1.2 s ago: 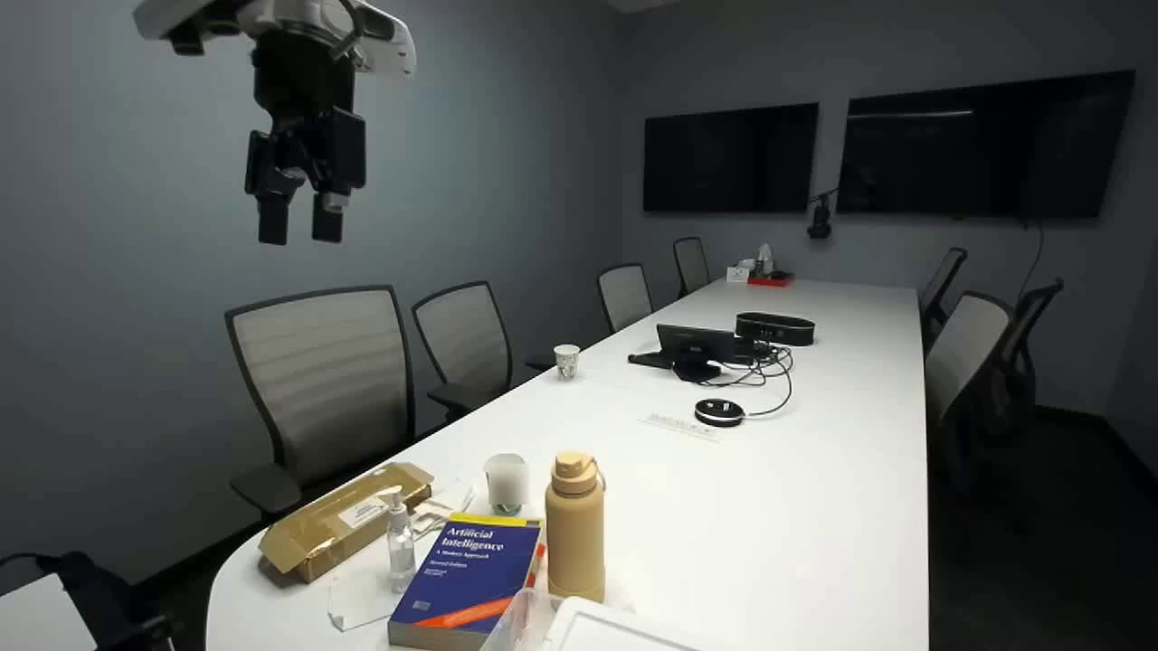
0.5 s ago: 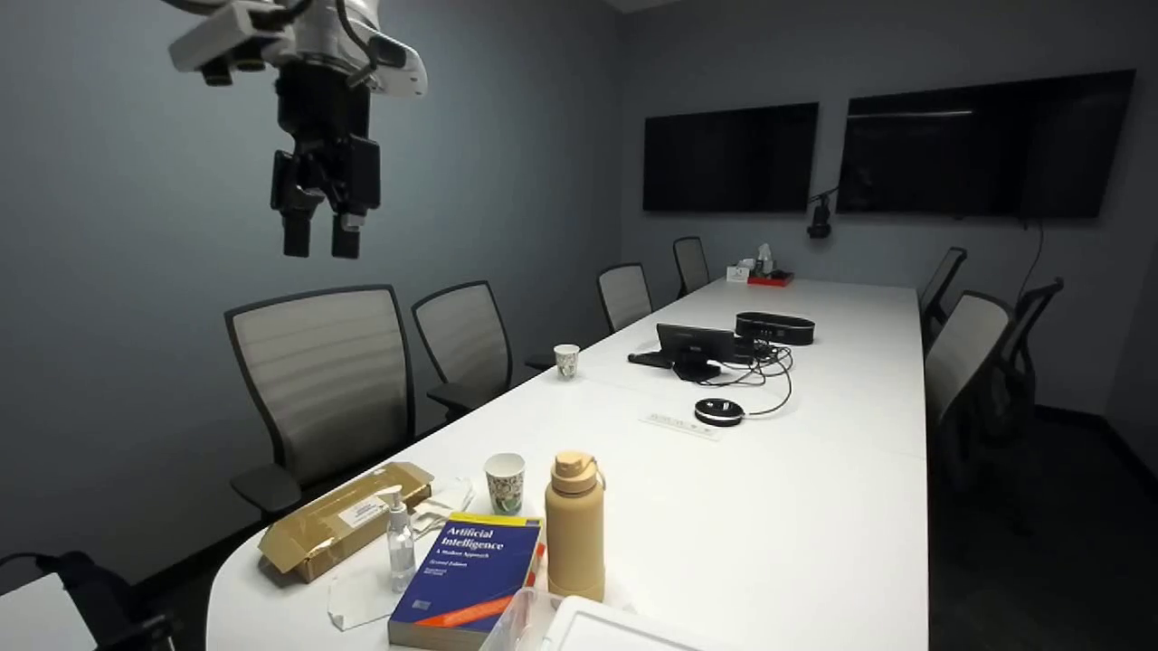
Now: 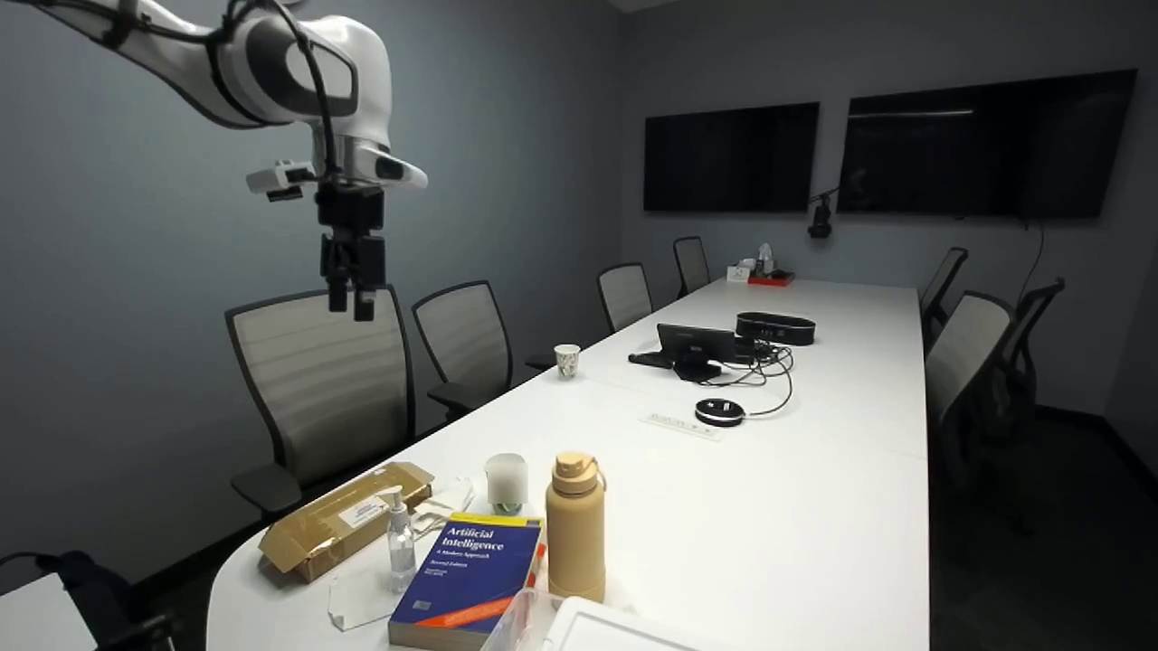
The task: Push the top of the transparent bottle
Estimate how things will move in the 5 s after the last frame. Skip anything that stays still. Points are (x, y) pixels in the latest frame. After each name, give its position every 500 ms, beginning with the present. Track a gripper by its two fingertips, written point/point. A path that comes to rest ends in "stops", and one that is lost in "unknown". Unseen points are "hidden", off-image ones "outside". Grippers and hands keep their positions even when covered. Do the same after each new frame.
gripper: (367, 320)/(340, 311) (360, 381)/(350, 364) (356, 440)/(352, 419) (365, 466)/(363, 458) (378, 478)/(378, 478) (390, 480)/(390, 480) (396, 485)/(396, 485) stops

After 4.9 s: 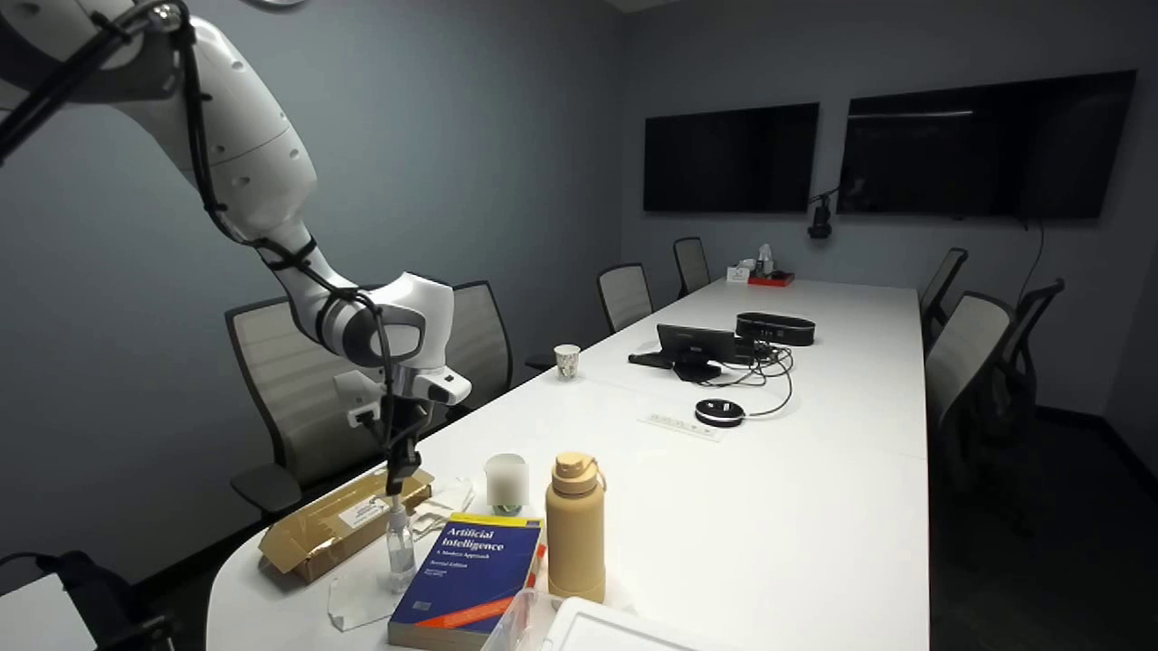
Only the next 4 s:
gripper: (395, 492)/(395, 492) (395, 493)/(395, 493) (395, 494)/(395, 494) (395, 494)/(395, 494) (395, 494)/(395, 494) (396, 491)/(396, 491) (396, 467)/(396, 467) (382, 409)/(376, 401) (366, 374)/(351, 359)

